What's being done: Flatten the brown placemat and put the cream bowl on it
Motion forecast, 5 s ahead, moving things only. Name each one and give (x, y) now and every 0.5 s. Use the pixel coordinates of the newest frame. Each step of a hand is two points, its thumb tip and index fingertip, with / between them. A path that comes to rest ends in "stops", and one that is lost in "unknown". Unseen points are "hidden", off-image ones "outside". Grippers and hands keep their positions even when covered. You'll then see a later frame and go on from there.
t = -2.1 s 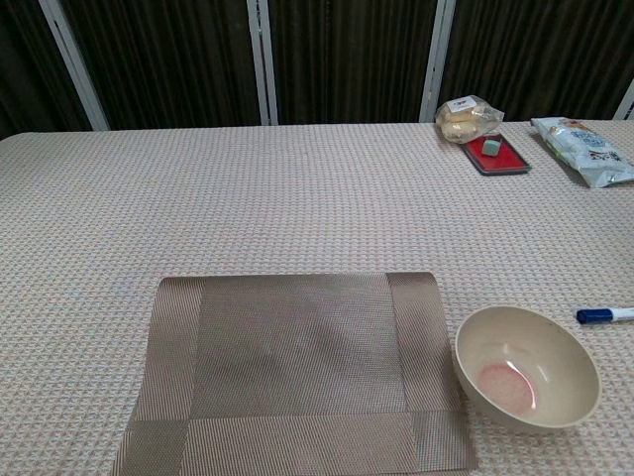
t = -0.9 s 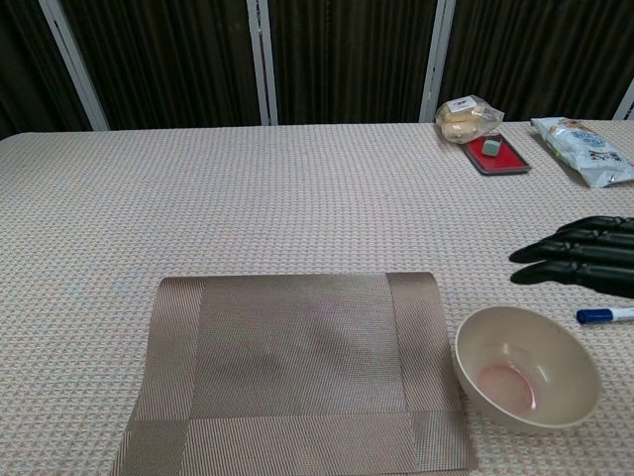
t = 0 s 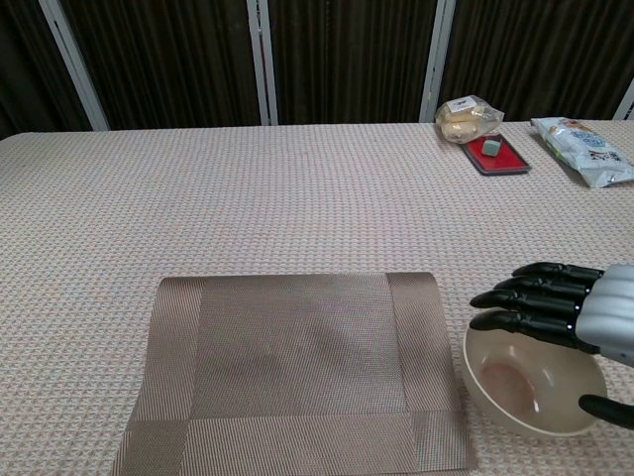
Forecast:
cream bowl: (534, 376) (527, 370) (530, 372) (533, 375) (533, 278) (552, 157) (567, 165) (588, 199) (595, 215) (600, 218) (600, 218)
right robot hand: (582, 402)/(472, 324) (611, 400)/(498, 315) (620, 410)/(544, 355) (596, 417)/(584, 415) (596, 294)/(583, 284) (606, 151)/(592, 133) (607, 161)/(596, 144) (624, 192)/(613, 177) outside outside outside

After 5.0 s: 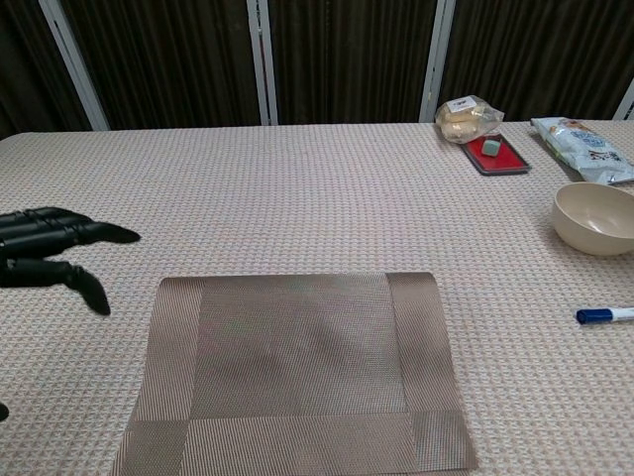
brown placemat: (296, 376) (296, 376) (296, 376) (297, 375) (304, 373) (305, 372) (304, 371) (304, 370) (299, 363) (298, 322) (293, 306)
left robot hand: (5, 412)/(105, 312) (47, 474)/(95, 425) (104, 472)/(147, 421) (125, 474)/(167, 434) (135, 465)/(166, 432) (148, 453)/(171, 431) (155, 430)/(170, 424) (166, 406)/(174, 407) (199, 279)/(206, 281) (195, 159)/(201, 154) (161, 127)/(172, 79)

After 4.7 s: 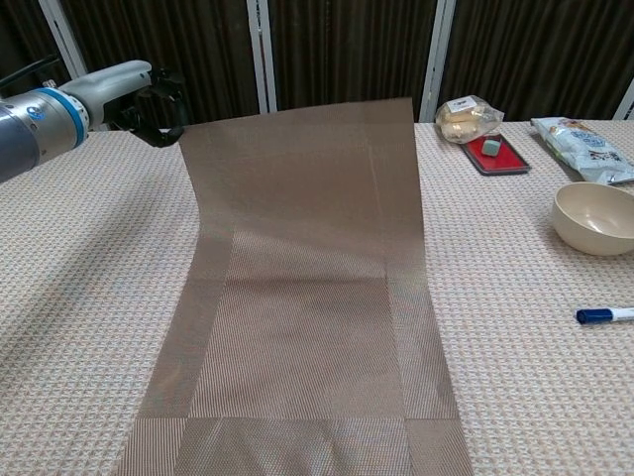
brown placemat: (299, 297) (289, 311) (282, 319) stops
left robot hand: (181, 130)/(185, 122) (147, 124)/(162, 51) (127, 121)/(149, 8) outside outside outside outside outside outside outside outside
right robot hand: outside outside outside outside (589, 381)/(464, 271) (528, 415)/(412, 324) (497, 429)/(383, 343) (474, 434)/(361, 351) (456, 429)/(346, 347) (459, 439)/(349, 359) (460, 437)/(348, 358)

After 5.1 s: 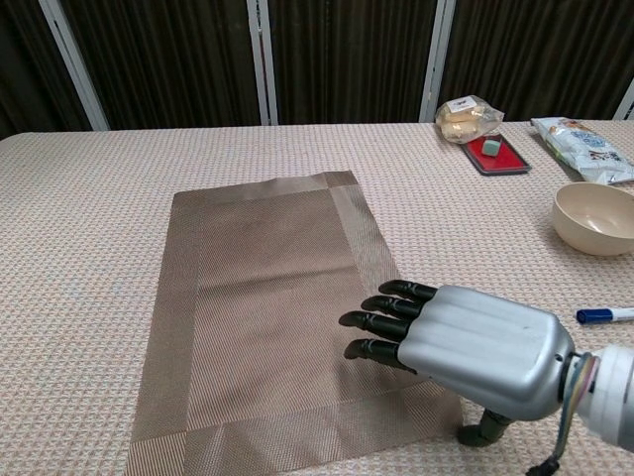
brown placemat: (282, 319) (281, 319) (276, 317) (295, 322) (375, 324) (414, 284) (388, 260) (381, 257) stops
left robot hand: outside outside outside outside outside outside outside outside (18, 243)/(66, 146) (110, 269)/(151, 204) (167, 287)/(203, 236)
right robot hand: (459, 434)/(347, 356) (443, 416)/(342, 340) (414, 383)/(359, 347) (436, 371)/(410, 356) (531, 335)/(509, 325) (522, 214)/(500, 212) (494, 139)/(400, 129) (549, 136)/(508, 27) outside outside outside

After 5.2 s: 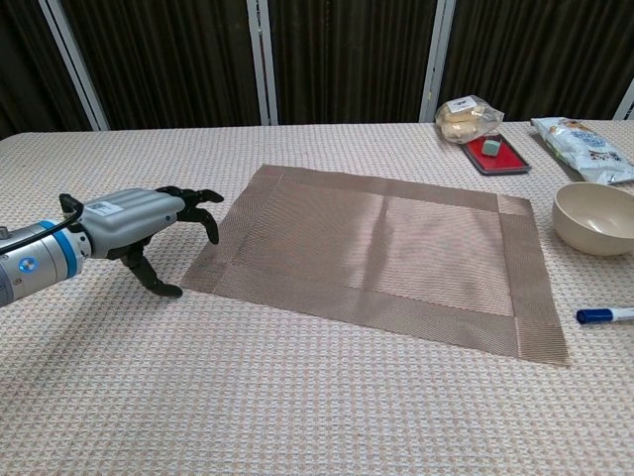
brown placemat: (381, 257) (382, 257) (382, 258) (377, 264) (348, 286) (294, 324) (274, 331) (274, 331) (267, 333) stops
left robot hand: (180, 293)/(215, 242) (195, 275)/(220, 257) (199, 267)/(216, 261) (198, 276)/(208, 272) (156, 322)/(169, 321) (80, 393)/(92, 401) (54, 363)/(66, 370) (54, 375)/(74, 368) (0, 258)/(67, 141) outside outside

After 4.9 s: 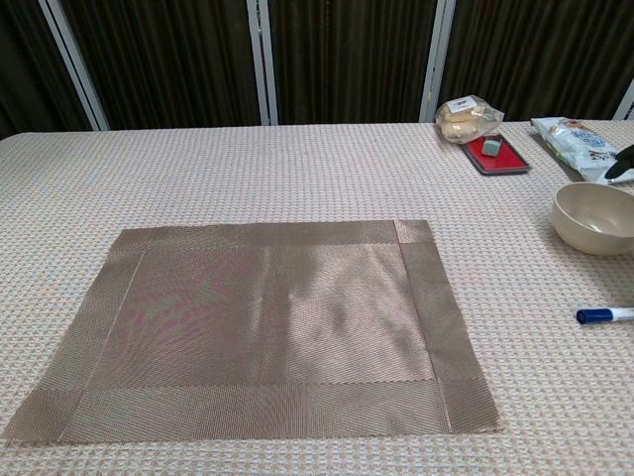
cream bowl: (600, 218) (600, 218) (596, 214) (587, 197) (533, 163) (412, 164) (325, 226) (283, 254) (272, 275) (286, 291) (278, 291)
right robot hand: (632, 230)/(607, 177) (632, 233)/(604, 191) (627, 229)/(598, 192) (616, 210)/(606, 186) (576, 165)/(566, 136) (464, 160)/(447, 128) (371, 222)/(350, 194) (325, 253)/(303, 225) (320, 281)/(277, 225) (428, 267)/(349, 159) (536, 213)/(446, 89)

